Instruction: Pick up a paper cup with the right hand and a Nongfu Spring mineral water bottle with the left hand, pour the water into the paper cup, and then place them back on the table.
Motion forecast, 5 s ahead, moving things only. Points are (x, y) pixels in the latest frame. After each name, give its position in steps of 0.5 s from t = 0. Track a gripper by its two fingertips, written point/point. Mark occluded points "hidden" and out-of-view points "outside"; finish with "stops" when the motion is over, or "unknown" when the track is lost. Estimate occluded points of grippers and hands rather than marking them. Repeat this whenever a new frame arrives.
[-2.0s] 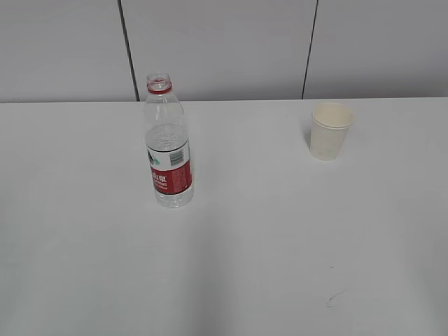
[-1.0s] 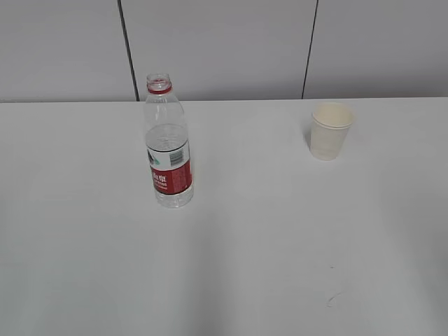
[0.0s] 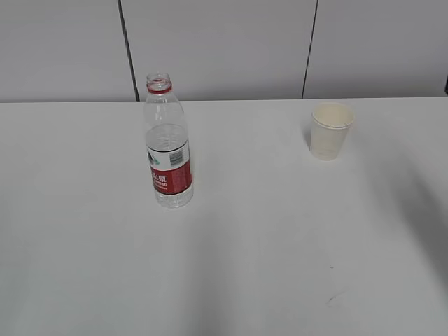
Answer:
white paper cup: (330, 131) (330, 131) (330, 131) (330, 131) (330, 131) (330, 129) (322, 123) (311, 116) (307, 104) (301, 113) (286, 121)
robot's left gripper: outside outside outside outside outside outside outside outside/(41, 104) (52, 157)/(95, 163) (102, 176)/(140, 183) (155, 169)/(192, 177)
robot's right gripper: outside (402, 115)/(441, 107) (356, 146)/(396, 137) (339, 149)/(374, 140) (326, 141)/(359, 133) (315, 134)/(345, 127) (312, 128)/(335, 122) (296, 123)/(314, 114) (291, 108)/(308, 98) (283, 116)/(299, 106) (270, 124)/(285, 114)

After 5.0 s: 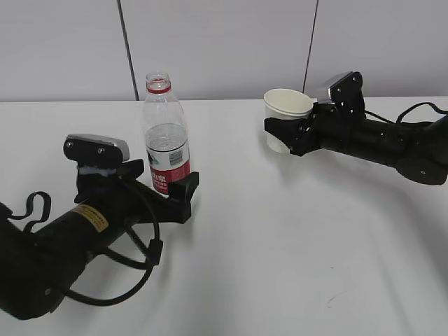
clear water bottle with red label: (168, 145) (168, 145) (167, 145) (149, 135) (139, 120) (139, 103) (140, 87) stops
white paper cup: (286, 121) (286, 121) (287, 122) (281, 125) (261, 129) (231, 133) (200, 136) (200, 139) (198, 141) (197, 143) (197, 145)
robot's left gripper: (155, 169)/(192, 177) (158, 148)/(194, 155) (173, 148)/(196, 154) (168, 145)/(187, 150) (149, 110)/(165, 120) (145, 78)/(159, 93) (148, 76)/(160, 95) (149, 76)/(158, 96) (145, 73)/(154, 94) (146, 73)/(154, 95) (152, 72)/(159, 94)
robot's right gripper: (270, 124)/(285, 114) (270, 125)/(286, 114) (270, 125)/(286, 114) (266, 130)/(281, 119) (237, 137)/(249, 124) (197, 149)/(209, 133) (186, 142)/(198, 125) (186, 144)/(198, 127) (184, 146)/(196, 128) (184, 149)/(195, 130) (184, 153)/(194, 133)

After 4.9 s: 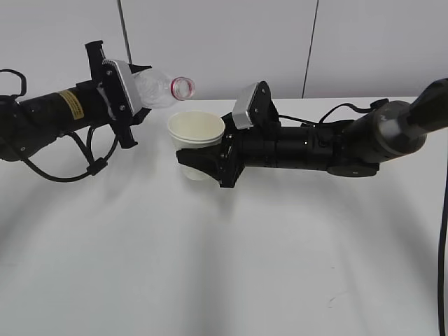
clear water bottle with red label: (139, 87) (139, 86) (139, 79) (137, 77) (137, 77) (139, 78) stops
robot's left gripper: (151, 72)/(158, 94) (150, 69)/(156, 91) (149, 60)/(156, 82) (146, 59)/(153, 81) (146, 58)/(152, 80) stops

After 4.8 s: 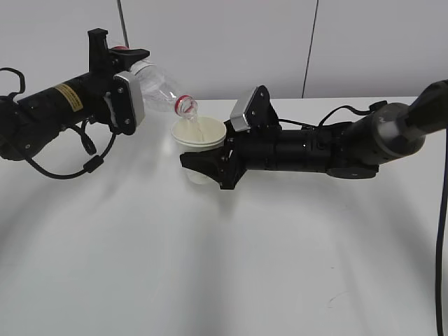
white paper cup: (199, 149) (199, 151) (199, 151) (199, 151) (200, 151) (203, 146) (212, 132) (238, 121) (277, 113) (295, 118) (293, 128)
robot's left gripper: (147, 56)/(151, 78) (147, 56)/(151, 77) (147, 55)/(151, 77) (147, 54)/(151, 76) (147, 54)/(150, 75) (143, 52)/(150, 74) (146, 63)/(159, 82) (142, 78)/(159, 87) stops
robot's right gripper: (187, 156)/(198, 138) (187, 158)/(198, 139) (187, 158)/(198, 139) (187, 158)/(198, 139) (187, 158)/(198, 140) (188, 153)/(200, 135) (192, 139)/(206, 123) (237, 117)/(253, 105) (276, 111)/(293, 100) (280, 123)/(297, 113) (276, 133)/(293, 123)

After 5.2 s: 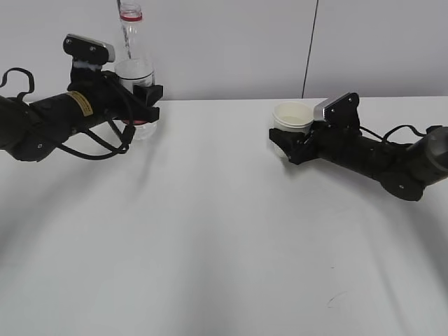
clear water bottle with red label: (137, 75) (139, 78) (139, 79) (142, 97) (144, 103) stops
robot's left gripper: (141, 81)/(159, 88) (144, 83)/(161, 91) (144, 83)/(162, 91) (148, 103)/(165, 110) (149, 103)/(171, 111) (144, 126)/(168, 134) (108, 113)/(137, 122) (43, 158)/(83, 167) (2, 191)/(42, 205) outside outside
robot's right gripper: (274, 134)/(295, 121) (275, 143)/(296, 131) (287, 150)/(309, 139) (299, 149)/(323, 137) (301, 138)/(324, 125) (300, 137)/(321, 124) (298, 144)/(322, 131) (325, 185)/(359, 169) (308, 245)/(336, 226) (368, 199)/(400, 174) outside

